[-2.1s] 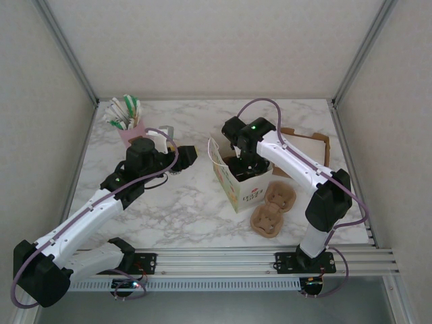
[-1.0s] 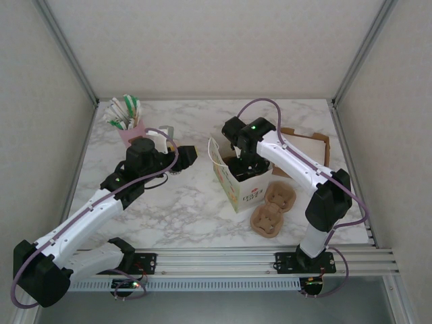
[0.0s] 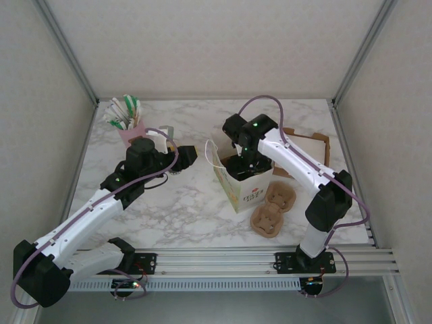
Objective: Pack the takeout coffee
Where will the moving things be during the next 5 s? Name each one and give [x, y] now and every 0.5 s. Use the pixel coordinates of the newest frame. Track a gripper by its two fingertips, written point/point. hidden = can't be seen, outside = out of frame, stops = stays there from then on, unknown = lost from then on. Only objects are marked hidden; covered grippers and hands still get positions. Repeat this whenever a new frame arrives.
robot's left gripper: [181, 148]/[195, 148] [181, 148]/[195, 147] [179, 145]/[194, 145] [174, 140]/[191, 140] [159, 135]/[179, 135] [144, 134]/[165, 131] [136, 124]/[161, 117] [109, 105]/[133, 94] [117, 98]/[129, 92] [120, 95]/[126, 93] [123, 98]/[128, 96]
robot's right gripper: [236, 178]/[258, 172] [236, 174]/[259, 169] [236, 165]/[260, 160] [239, 155]/[264, 152] [260, 150]/[287, 147] [289, 148]/[320, 150] [303, 131]/[332, 143] [310, 133]/[330, 151] [301, 135]/[318, 150] [297, 136]/[311, 148] [296, 136]/[310, 148]

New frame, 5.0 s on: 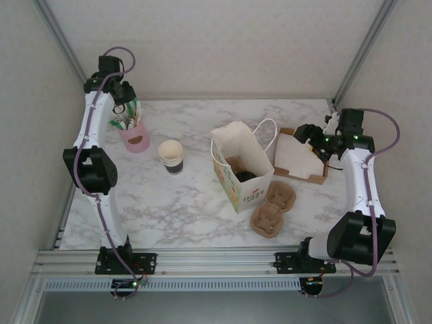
green wrapped straw: [131, 115] [131, 114] [129, 108] [126, 102] [115, 100] [111, 102] [116, 108] [121, 113] [121, 114] [122, 115] [117, 102]
robot's left gripper: [123, 98]/[128, 96] [125, 95]/[125, 95] [120, 83]/[120, 83] [105, 68]/[105, 68] [102, 75]/[103, 75] [89, 62]/[89, 62] [105, 80]/[106, 80] [109, 93]/[118, 89] [107, 93]/[119, 88] [113, 95]/[114, 95] [109, 85]/[110, 85]

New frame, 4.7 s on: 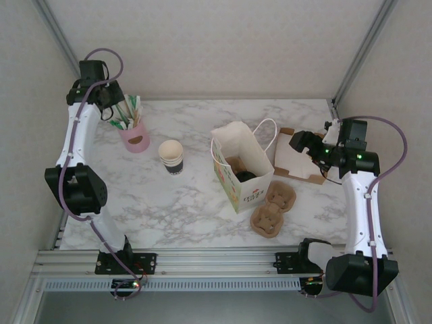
green wrapped straw: [123, 116] [114, 93] [116, 71] [166, 53] [227, 56] [261, 70] [250, 76] [240, 77] [227, 95] [227, 123] [231, 150]
robot's left gripper: [113, 95]/[114, 95] [102, 74]/[103, 74] [100, 46]/[100, 46] [153, 21]/[153, 21] [226, 29]/[226, 29] [258, 43]/[258, 43] [250, 50]/[251, 50] [241, 50]/[241, 50] [223, 59]/[223, 59] [230, 96]/[231, 96] [237, 115]/[243, 115]
robot's right gripper: [293, 142]/[310, 155] [292, 143]/[311, 156] [295, 144]/[313, 158] [296, 151]/[314, 166] [294, 168]/[313, 183] [295, 179]/[314, 195] [294, 172]/[312, 189] stops

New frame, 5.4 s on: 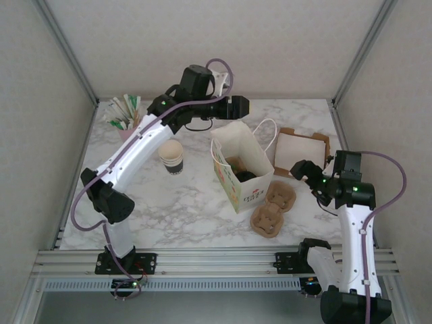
white paper napkin: [300, 156] [300, 156] [300, 156] [300, 156] [300, 156] [300, 156] [300, 156] [301, 156] [302, 155] [303, 153] [312, 135]
robot's left gripper: [234, 108]/[249, 108] [197, 102]/[219, 105] [182, 108]/[201, 103] [188, 116]/[206, 109] [194, 119]/[211, 113] [194, 118]/[211, 113] [196, 119]/[213, 114] [197, 119]/[214, 115] [198, 120]/[215, 115] [196, 117]/[213, 113] [185, 110]/[204, 107]
robot's right gripper: [295, 172]/[313, 189] [304, 163]/[323, 181] [300, 159]/[320, 174] [297, 149]/[314, 162] [293, 147]/[309, 155] [292, 147]/[307, 153] [290, 157]/[304, 162] [293, 158]/[302, 160] [296, 156]/[301, 158] [303, 151]/[303, 152] [314, 135]/[314, 135]

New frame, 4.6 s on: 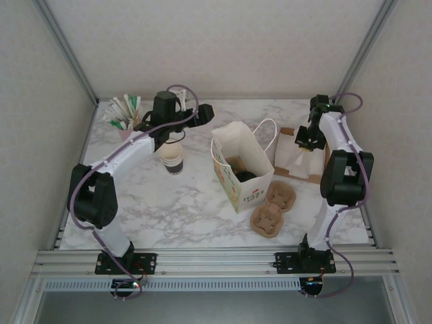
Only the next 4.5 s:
white paper napkin: [304, 153] [314, 130] [313, 113] [274, 119] [244, 125] [237, 129] [235, 140] [236, 149] [237, 154] [238, 158]
robot's left gripper: [194, 115]/[212, 111] [185, 109]/[203, 107] [175, 115]/[193, 117] [163, 121]/[181, 126] [169, 124]/[189, 126] stops
robot's right gripper: [304, 149]/[304, 149] [318, 129]/[318, 129] [321, 119]/[321, 119] [284, 125]/[284, 125] [242, 131]/[242, 131] [245, 130]/[245, 130] [235, 145]/[235, 145] [238, 154]/[238, 154] [237, 160]/[243, 158] [237, 145]/[241, 144]

